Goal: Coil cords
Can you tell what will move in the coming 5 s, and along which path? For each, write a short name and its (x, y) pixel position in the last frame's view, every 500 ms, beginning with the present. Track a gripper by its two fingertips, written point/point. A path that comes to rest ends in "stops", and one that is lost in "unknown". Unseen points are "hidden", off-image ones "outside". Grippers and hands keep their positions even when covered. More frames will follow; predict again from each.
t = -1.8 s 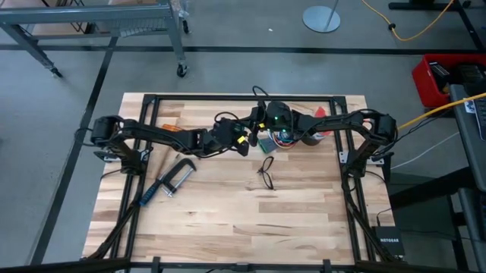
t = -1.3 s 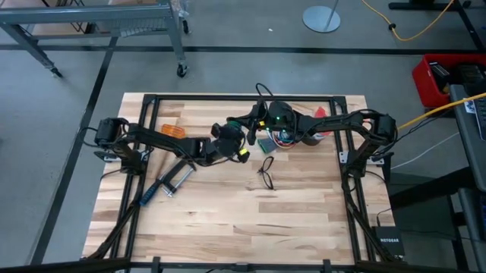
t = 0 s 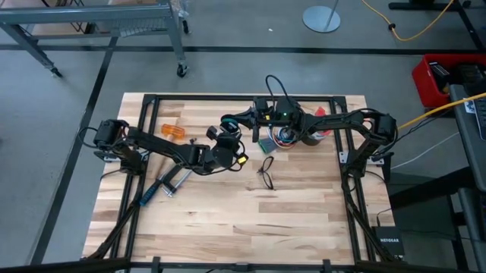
black and teal tape measure: (229, 124) (234, 122) (236, 124) (235, 119) (236, 117) (242, 107) (251, 98) (253, 99) (253, 100) (252, 94) (251, 94)
robot's left gripper: (239, 133)/(241, 134) (238, 135)/(238, 135) (236, 136)/(236, 136) (238, 139)/(238, 139) (239, 135)/(239, 135) (244, 126)/(244, 126) (243, 108)/(243, 108) (243, 97)/(243, 97) (241, 98)/(244, 100) (253, 107)/(258, 111) (258, 116)/(262, 121)
robot's right gripper: (232, 117)/(232, 117) (235, 115)/(235, 115) (237, 116)/(237, 116) (237, 111)/(237, 111) (237, 108)/(237, 108) (244, 99)/(244, 99) (254, 89)/(254, 89) (255, 91)/(255, 91) (255, 92)/(255, 92) (253, 87)/(253, 87) (253, 86)/(253, 86)

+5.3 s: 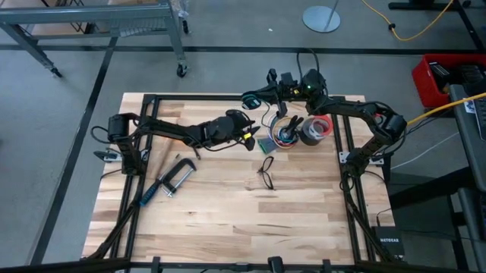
black and teal tape measure: (251, 101) (247, 102) (245, 103) (245, 102) (246, 102) (246, 102) (254, 106) (258, 119) (253, 126) (249, 125) (248, 126)
robot's left gripper: (256, 122)/(260, 127) (260, 125)/(264, 130) (261, 126)/(265, 131) (260, 129)/(264, 134) (260, 127)/(263, 131) (260, 130)/(260, 130) (249, 135)/(249, 135) (238, 132)/(238, 132) (240, 129)/(240, 129) (245, 131)/(245, 131) (248, 130)/(248, 130)
robot's right gripper: (253, 92)/(253, 92) (252, 91)/(252, 91) (248, 94)/(248, 94) (248, 94)/(248, 94) (248, 94)/(248, 94) (249, 93)/(249, 93) (258, 98)/(258, 98) (258, 111)/(258, 111) (252, 121)/(252, 121) stops

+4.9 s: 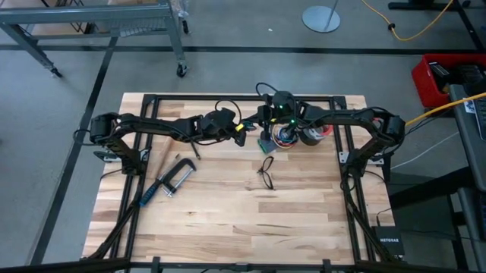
black and teal tape measure: (248, 126) (248, 127) (246, 126) (243, 121) (239, 114) (235, 108) (233, 107) (238, 111) (245, 117) (254, 123) (258, 126)
robot's left gripper: (248, 130)/(248, 130) (252, 130)/(252, 130) (252, 129)/(252, 129) (252, 124)/(252, 124) (252, 124)/(252, 124) (250, 126)/(250, 126) (243, 128)/(243, 128) (236, 124)/(236, 124) (236, 123)/(236, 123) (243, 125)/(243, 125) (247, 126)/(247, 126)
robot's right gripper: (248, 120)/(248, 120) (249, 121)/(249, 121) (249, 122)/(249, 122) (246, 115)/(246, 115) (243, 107)/(243, 107) (240, 100)/(240, 100) (239, 98)/(239, 98) (242, 99)/(242, 99) (246, 110)/(246, 110) (256, 115)/(256, 115) (258, 120)/(258, 120)

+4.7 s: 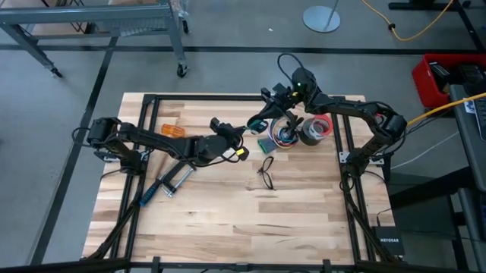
robot's left gripper: (245, 126)/(245, 126) (248, 128)/(248, 128) (249, 129)/(250, 129) (250, 130)/(251, 131) (251, 131)/(252, 133) (252, 131)/(253, 132) (252, 133)/(253, 135) (252, 136)/(253, 138) (253, 140)/(253, 140) (246, 135)/(247, 135) (247, 132)/(248, 133)

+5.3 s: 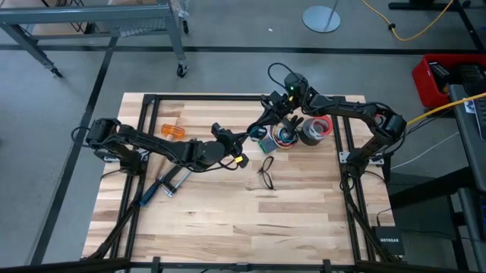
black and teal tape measure: (257, 133) (257, 135) (255, 132) (241, 120) (229, 127) (217, 134) (205, 141) (207, 146) (209, 152) (209, 153) (207, 149)
robot's left gripper: (247, 132)/(248, 133) (250, 134)/(251, 135) (248, 130)/(248, 130) (235, 121)/(235, 121) (193, 120)/(193, 120) (195, 142)/(195, 142) (201, 146)/(201, 146) (209, 150)/(209, 150) (209, 156)/(209, 156) (205, 161)/(205, 161) (205, 161)/(206, 159)
robot's right gripper: (255, 126)/(255, 126) (255, 131)/(255, 131) (254, 127)/(252, 125) (261, 110)/(259, 108) (276, 100)/(274, 98) (274, 104)/(273, 102) (265, 109)/(263, 107) (259, 115)/(258, 113) stops

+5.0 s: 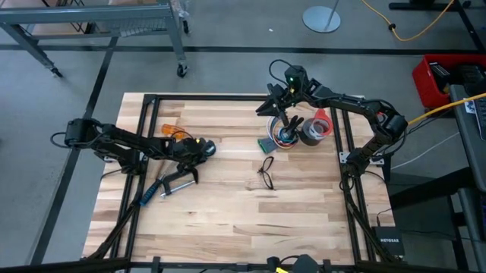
robot's left gripper: (205, 161)/(206, 159) (205, 163)/(206, 161) (204, 169)/(206, 167) (204, 169)/(207, 168) (204, 171)/(208, 168) (214, 175)/(218, 173) (221, 152)/(220, 153) (186, 139)/(185, 144) (185, 147)/(183, 153) (186, 149)/(184, 155) (188, 149)/(187, 155)
robot's right gripper: (258, 115)/(257, 112) (259, 117)/(258, 115) (259, 118)/(258, 115) (259, 118)/(258, 115) (259, 118)/(258, 115) (259, 117)/(259, 115) (261, 112)/(260, 109) (282, 99)/(281, 96) (302, 99)/(302, 95) (329, 101)/(330, 97) (345, 116)/(345, 112)

